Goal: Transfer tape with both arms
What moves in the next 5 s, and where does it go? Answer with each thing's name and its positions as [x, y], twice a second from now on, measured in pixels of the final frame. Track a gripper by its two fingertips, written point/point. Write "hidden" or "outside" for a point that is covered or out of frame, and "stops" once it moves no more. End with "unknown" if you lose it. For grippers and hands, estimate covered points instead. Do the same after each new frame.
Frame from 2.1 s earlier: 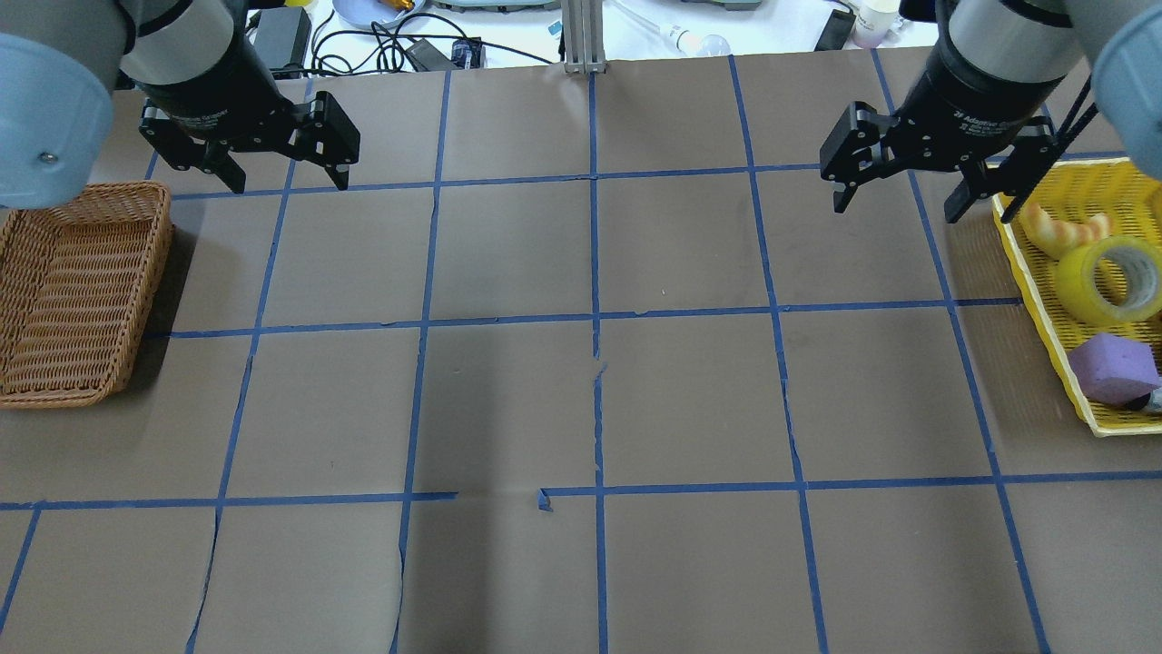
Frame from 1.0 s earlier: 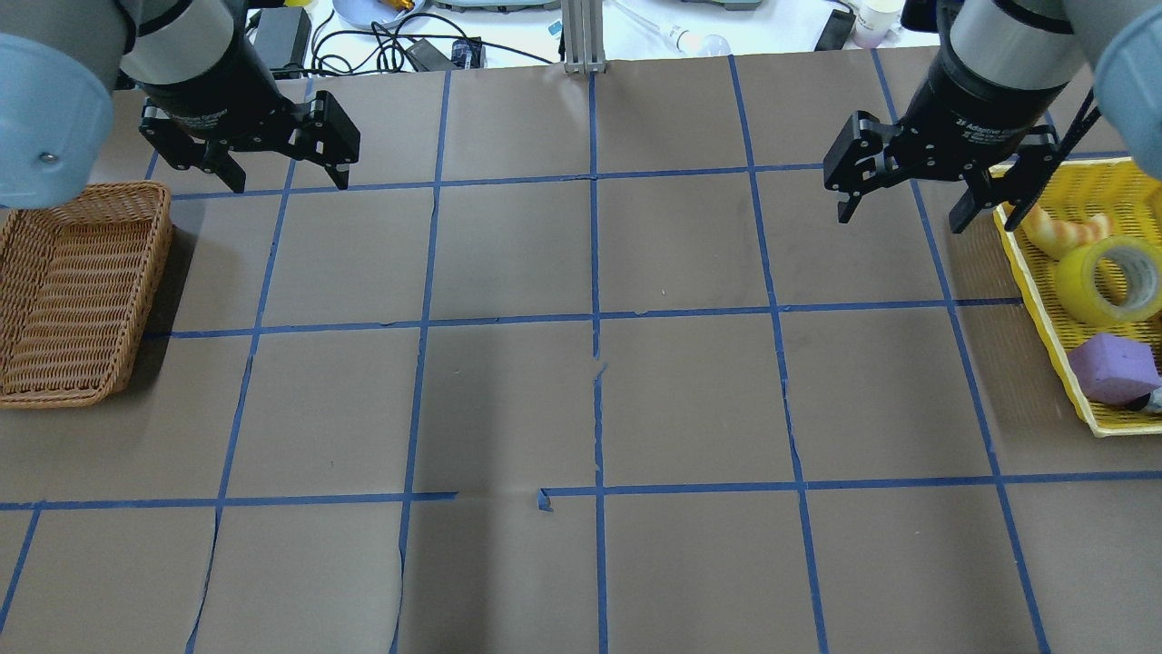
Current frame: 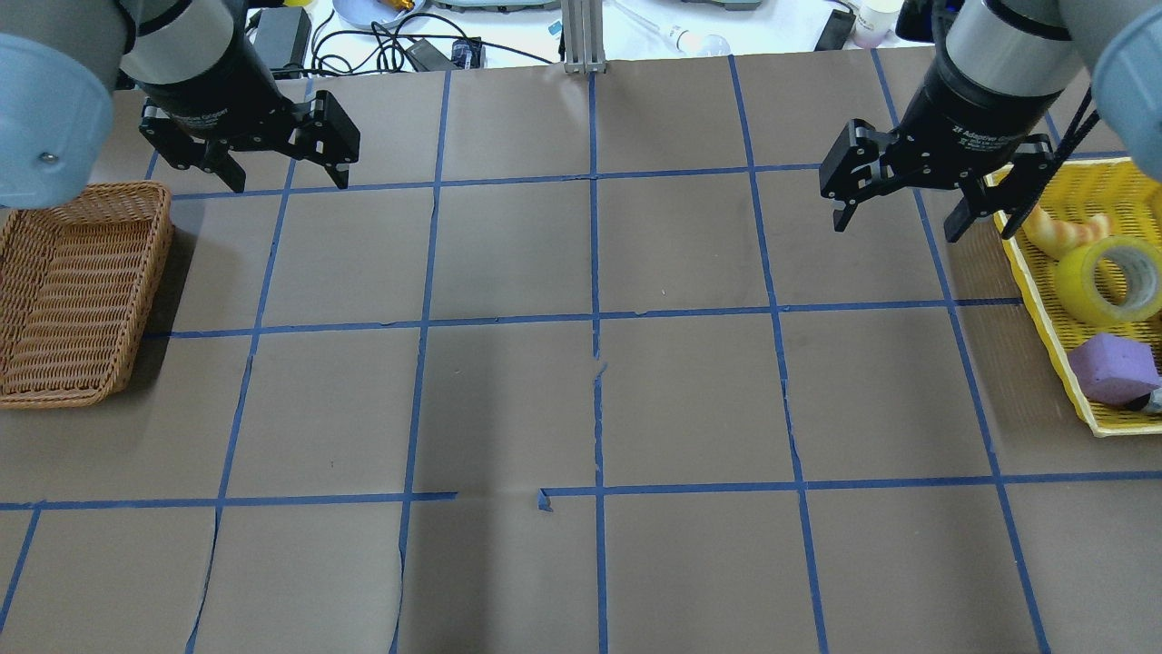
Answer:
yellow tape roll: [1111, 282] [1111, 282] [1111, 282] [1111, 282] [1111, 282] [1111, 282] [1115, 281] [1124, 279] [1144, 246] [1014, 212] [802, 224]
robot's right gripper: [841, 223]/[943, 233] [842, 225]/[944, 235] [867, 215]/[970, 224] [957, 192]/[1052, 207] [1023, 216]/[1105, 236] [1050, 251]/[1127, 275] [1062, 259]/[1133, 282] [1082, 264]/[1104, 271] [1110, 220]/[1129, 225] [974, 180]/[991, 187] [761, 195]/[774, 204]

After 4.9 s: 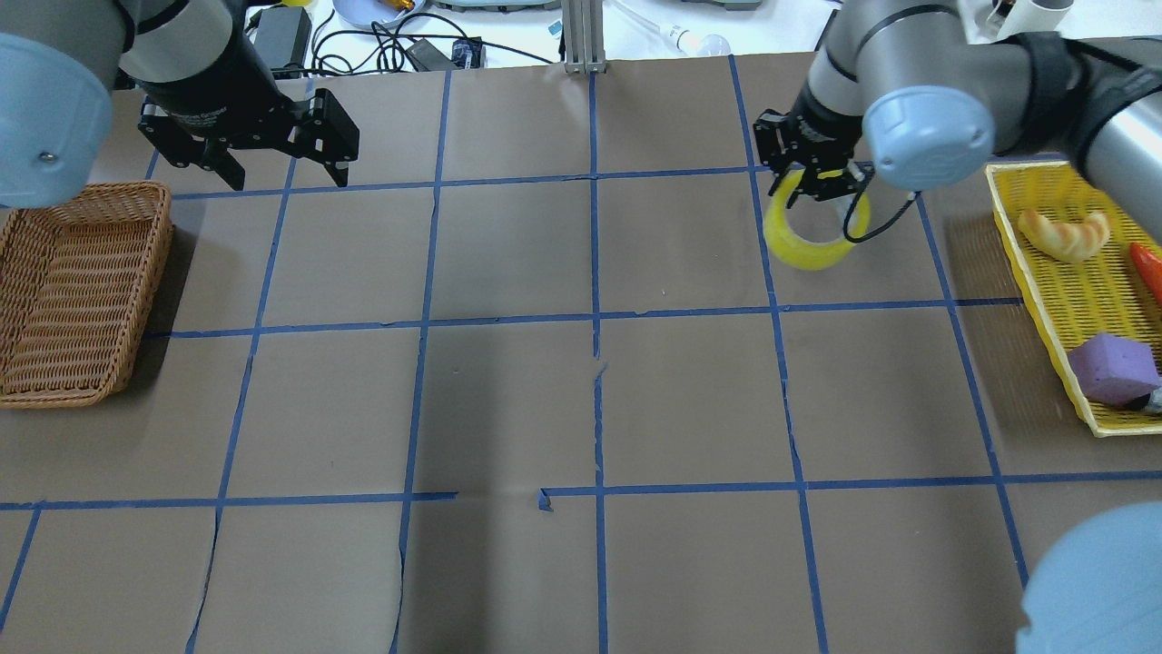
yellow tape roll: [815, 220] [688, 258] [614, 297] [601, 317] [601, 332] [601, 342] stops
robot's left gripper: [245, 183]/[341, 178] [242, 180]/[338, 176] [241, 178]/[336, 174] [241, 178]/[337, 173] [241, 179]/[337, 174] [243, 182]/[338, 177] [253, 190]/[346, 185] [354, 217]/[438, 214] [453, 290]/[527, 291] [519, 325]/[587, 319] [539, 323]/[604, 317]
robot's right gripper: [779, 191]/[793, 200] [655, 225]/[666, 236] [585, 263]/[594, 274] [575, 293]/[584, 304] [576, 305]/[586, 318] [569, 280]/[598, 316] [654, 194]/[705, 243] [767, 176]/[845, 208] [809, 188]/[903, 205] [809, 211]/[906, 225] [814, 234]/[912, 229]

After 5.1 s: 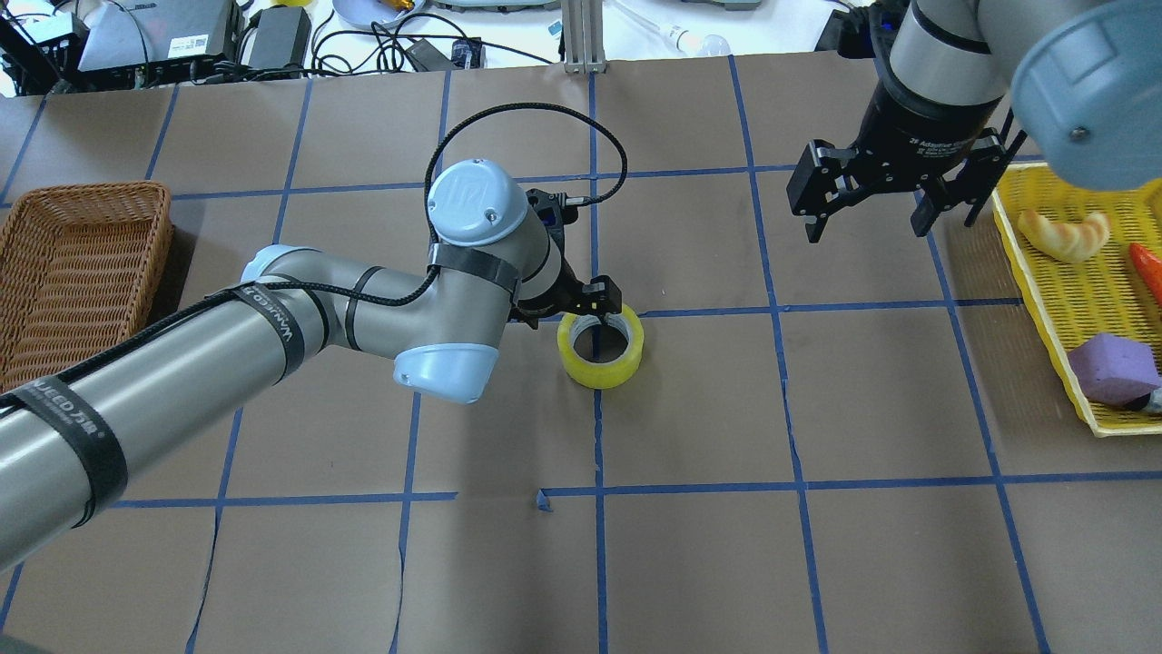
yellow tape roll: [601, 342] [603, 339] [611, 324] [575, 261] [431, 214] [224, 223] [29, 274] [33, 287] [65, 296] stops
robot's left gripper: [539, 322]/[603, 316] [549, 328]/[598, 324] [571, 328]/[586, 327] [535, 266]/[551, 266] [397, 206]/[413, 207] [176, 217]/[191, 220] outside outside/[3, 283] [20, 290]/[37, 291] [15, 237]/[72, 236] [113, 190]/[188, 175]

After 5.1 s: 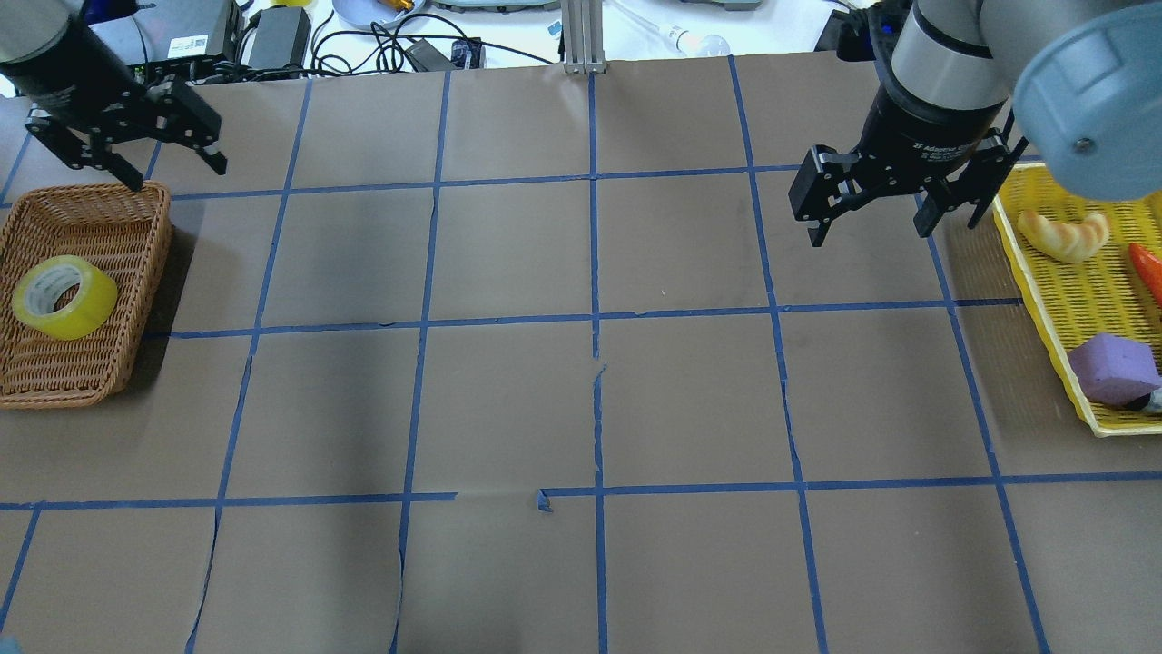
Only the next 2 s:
robot's left gripper: [140, 186]/[218, 170] [247, 217]/[337, 199] [285, 246]/[379, 231] [287, 237]/[381, 223] [284, 221]/[378, 207]

